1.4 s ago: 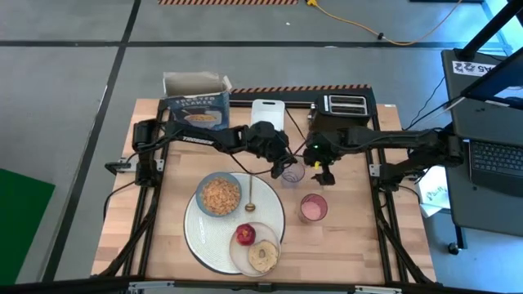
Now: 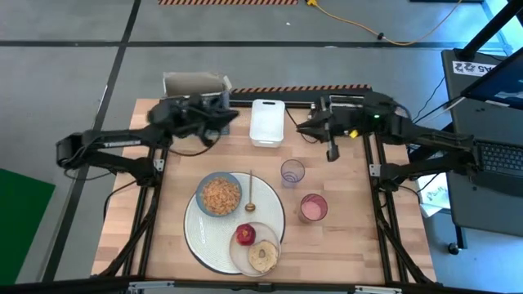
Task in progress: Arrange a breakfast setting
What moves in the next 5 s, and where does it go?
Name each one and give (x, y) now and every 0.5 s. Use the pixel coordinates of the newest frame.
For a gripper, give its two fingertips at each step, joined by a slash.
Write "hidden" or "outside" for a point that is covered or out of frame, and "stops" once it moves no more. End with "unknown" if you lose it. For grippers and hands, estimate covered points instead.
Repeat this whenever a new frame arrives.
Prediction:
robot's left gripper: (241, 114)/(241, 114) (207, 113)/(207, 113) (176, 106)/(176, 106) (184, 127)/(184, 127) (182, 133)/(182, 133) (197, 146)/(197, 146) (202, 149)/(202, 149) (206, 155)/(206, 155) (207, 162)/(207, 162) (208, 172)/(208, 172) (209, 172)/(209, 172)
robot's right gripper: (296, 131)/(295, 128) (340, 106)/(339, 105) (359, 113)/(359, 112) (372, 126)/(372, 126) (365, 138)/(365, 138) (366, 141)/(366, 141) (339, 150)/(339, 150) (338, 153)/(338, 153) (336, 172)/(336, 172) (331, 185)/(331, 185) (331, 185)/(331, 185)

